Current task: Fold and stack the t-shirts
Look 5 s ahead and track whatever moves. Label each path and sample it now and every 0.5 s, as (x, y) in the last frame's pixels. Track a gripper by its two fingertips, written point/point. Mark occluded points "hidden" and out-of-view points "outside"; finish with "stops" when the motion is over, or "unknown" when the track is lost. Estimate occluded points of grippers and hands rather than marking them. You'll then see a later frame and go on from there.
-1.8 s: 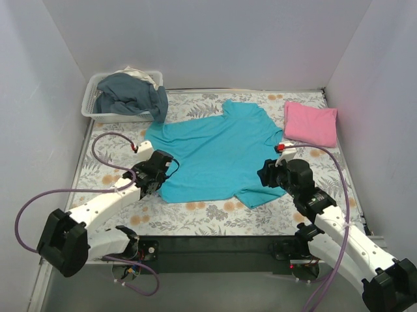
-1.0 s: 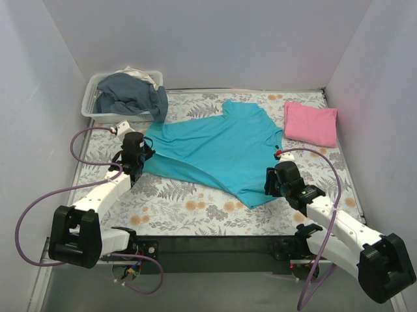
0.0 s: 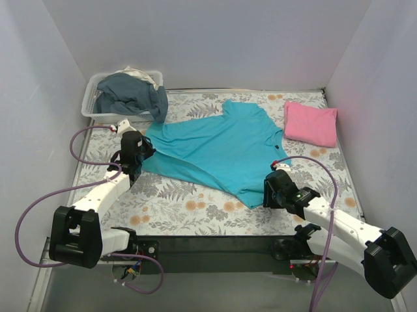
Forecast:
teal t-shirt: (223, 151) (223, 151) (223, 151) (222, 151) (222, 149) (221, 147) (220, 145) stops
robot's left gripper: (149, 145)/(151, 144) (149, 144)/(150, 143) (148, 143)/(150, 142) (145, 143)/(147, 142) (144, 142)/(146, 141) (145, 144)/(147, 142) (147, 142)/(148, 141) (145, 141)/(147, 140) (142, 142)/(144, 141) (143, 145)/(145, 144) (132, 148)/(150, 135)
robot's right gripper: (264, 201)/(273, 201) (263, 197)/(272, 198) (265, 196)/(266, 196) (266, 190)/(268, 190) (263, 176)/(264, 176) (264, 174)/(266, 174) (262, 146)/(264, 146) (258, 138)/(260, 138) (260, 138)/(262, 137) (262, 138)/(264, 138) (254, 131)/(266, 129)

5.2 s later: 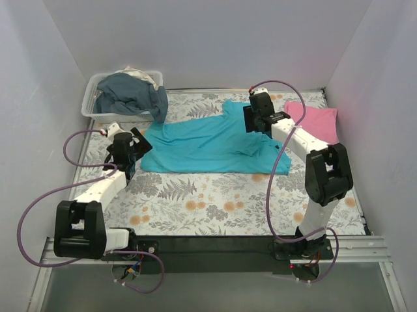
robot's left gripper: (131, 153)/(146, 142) (137, 170)/(147, 163) (142, 169)/(143, 168) (137, 169)/(138, 168) (135, 163)/(154, 152) (189, 153)/(210, 150) (190, 152)/(211, 149) (190, 153)/(210, 150) (190, 153)/(211, 150) (192, 155)/(214, 153) (186, 155)/(207, 152)
robot's right gripper: (251, 127)/(265, 125) (255, 142)/(270, 140) (257, 143)/(272, 141) (259, 146)/(274, 144) (255, 151)/(268, 149) (244, 158)/(254, 157) (244, 155)/(248, 155) (239, 131)/(241, 131) (229, 134)/(244, 130) (261, 153)/(277, 151) (278, 163)/(290, 163)

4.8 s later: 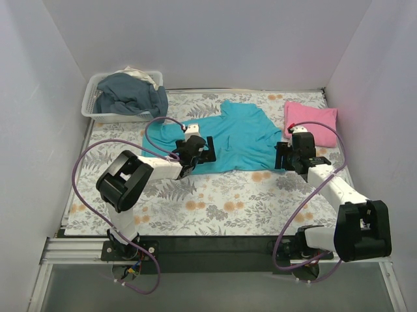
teal t-shirt: (218, 142) (216, 143) (216, 143) (215, 144) (214, 146) (214, 147) (214, 148) (215, 155) (216, 161) stops
robot's left gripper: (191, 155)/(212, 152) (185, 155)/(207, 152) (185, 155)/(207, 152) (185, 155)/(206, 152) (179, 155)/(201, 152) (172, 160)/(194, 156) (171, 165)/(192, 158) (172, 173)/(192, 165) (172, 168)/(194, 161) (135, 145)/(154, 135) (132, 139)/(149, 131)
robot's right gripper: (277, 163)/(291, 163) (277, 166)/(286, 167) (277, 168)/(280, 168) (287, 167)/(289, 167) (282, 165)/(295, 165) (264, 158)/(274, 158) (262, 163)/(272, 162) (264, 178)/(274, 178) (266, 166)/(277, 166) (260, 155)/(270, 154) (260, 159)/(269, 158)

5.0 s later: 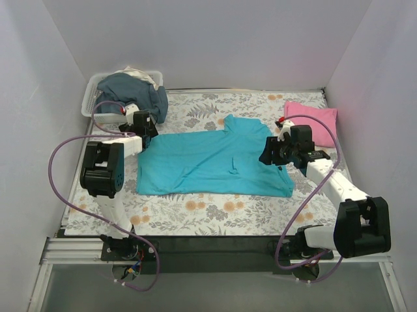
robot's left gripper: (132, 139)/(148, 132) (136, 141)/(146, 136) (136, 138)/(143, 134) (139, 136)/(141, 135) (141, 137)/(143, 137) stops
robot's right gripper: (260, 158)/(269, 158) (260, 161)/(270, 160) (259, 163)/(269, 162) (259, 161)/(269, 160) (255, 118)/(265, 117) (254, 120)/(263, 120) (254, 119)/(260, 118) (254, 119)/(256, 119) (258, 104)/(260, 104) (254, 117)/(261, 116) (255, 113)/(264, 112)

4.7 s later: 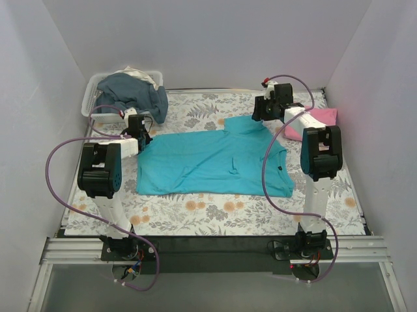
teal t-shirt: (216, 161) (216, 161) (216, 161) (216, 161) (216, 161) (216, 162) (215, 163) (214, 167) (214, 170) stops
robot's left gripper: (143, 140)/(144, 139) (143, 140)/(145, 139) (144, 139)/(145, 138) (143, 138)/(145, 137) (143, 137)/(145, 136) (141, 135)/(143, 134) (138, 136)/(140, 135) (137, 143)/(139, 142) (133, 147)/(135, 146) (133, 150)/(134, 149) (132, 154)/(134, 153)
robot's right gripper: (253, 117)/(262, 116) (254, 118)/(263, 117) (252, 115)/(260, 114) (253, 116)/(257, 116) (255, 117)/(256, 117) (258, 116)/(260, 115) (258, 135)/(260, 134) (264, 143)/(266, 142) (269, 147)/(270, 147) (273, 152)/(275, 152) (274, 160)/(276, 160)

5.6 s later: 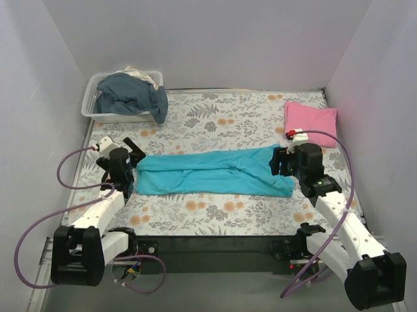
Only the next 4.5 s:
robot's left gripper: (118, 161)/(136, 147) (131, 157)/(151, 146) (132, 156)/(152, 146) (132, 156)/(152, 145) (133, 156)/(153, 145) (133, 156)/(153, 145) (134, 157)/(154, 146) (136, 155)/(156, 145) (140, 154)/(161, 145) (142, 153)/(162, 145)
robot's right gripper: (270, 162)/(284, 160) (249, 155)/(260, 152) (237, 157)/(246, 154) (239, 156)/(243, 155) (240, 156)/(242, 156) (241, 175)/(243, 174) (241, 190)/(242, 189) (220, 165)/(226, 162) (211, 164)/(217, 160) (212, 174)/(217, 170)

